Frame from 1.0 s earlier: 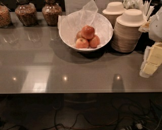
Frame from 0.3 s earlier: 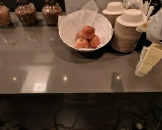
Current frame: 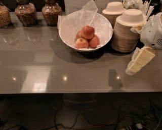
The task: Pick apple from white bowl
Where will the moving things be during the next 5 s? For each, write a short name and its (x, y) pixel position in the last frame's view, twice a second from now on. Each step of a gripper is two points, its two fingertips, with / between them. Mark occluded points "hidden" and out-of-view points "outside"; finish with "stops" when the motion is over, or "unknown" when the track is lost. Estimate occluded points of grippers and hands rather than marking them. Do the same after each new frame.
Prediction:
red apple: (88, 32) (88, 32) (88, 32) (88, 32) (88, 32) (88, 32) (88, 32) (88, 32) (88, 32) (88, 31) (90, 28)
robot gripper with yellow fingers: (129, 73)/(131, 30) (112, 62)/(121, 23) (101, 53)/(113, 18) (93, 47)/(104, 16) (86, 45)/(97, 16) (82, 44)/(91, 21) (82, 45)/(89, 24) (82, 43)/(86, 27) (82, 42)/(85, 29) (84, 39)/(86, 29) (87, 36)/(88, 26)

